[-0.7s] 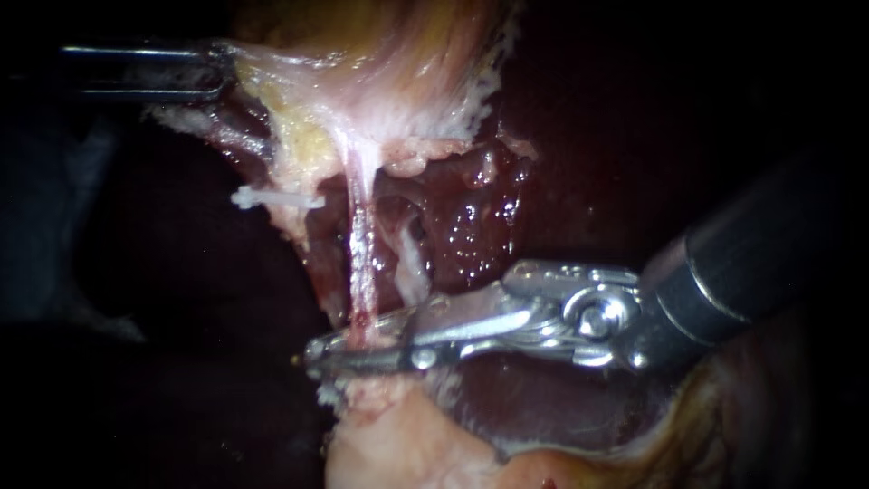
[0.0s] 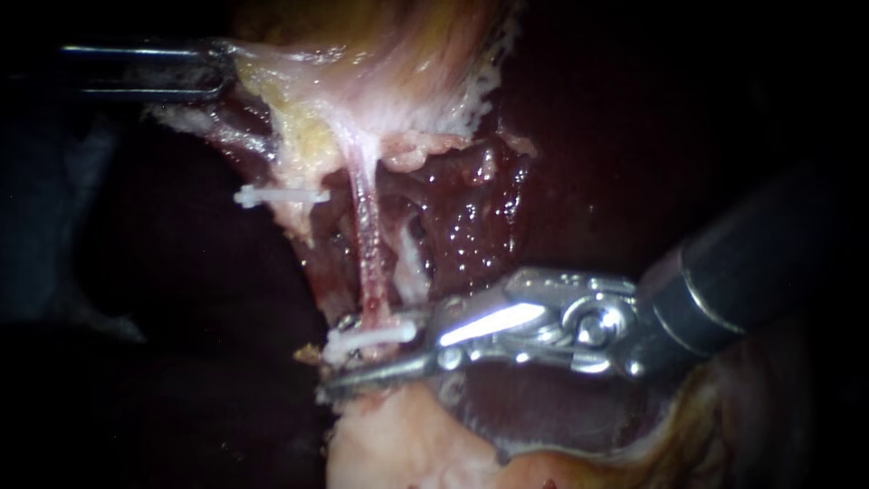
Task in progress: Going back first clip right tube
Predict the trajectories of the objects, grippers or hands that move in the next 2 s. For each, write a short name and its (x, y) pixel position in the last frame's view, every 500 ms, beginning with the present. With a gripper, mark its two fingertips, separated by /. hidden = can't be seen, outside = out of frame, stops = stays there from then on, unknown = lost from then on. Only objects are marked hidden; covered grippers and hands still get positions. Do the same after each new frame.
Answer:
white surgical clip: (371, 338) (369, 329) (370, 323) (379, 324) (387, 325)
white surgical clip: (281, 196) (281, 196) (285, 197) (306, 204) (327, 213)
yellowish gallbladder: (364, 72) (364, 71) (367, 71) (380, 74) (392, 76)
thin red tissue tube: (371, 249) (371, 248) (373, 248) (387, 250) (401, 251)
left gripper: (238, 62)/(232, 83) (238, 62)/(232, 83) (242, 64)/(237, 84) (267, 70)/(262, 91) (293, 77)/(288, 99)
right gripper: (333, 327)/(319, 394) (434, 269)/(426, 346) (509, 235)/(504, 321) (529, 238)/(526, 326) (530, 238)/(527, 326)

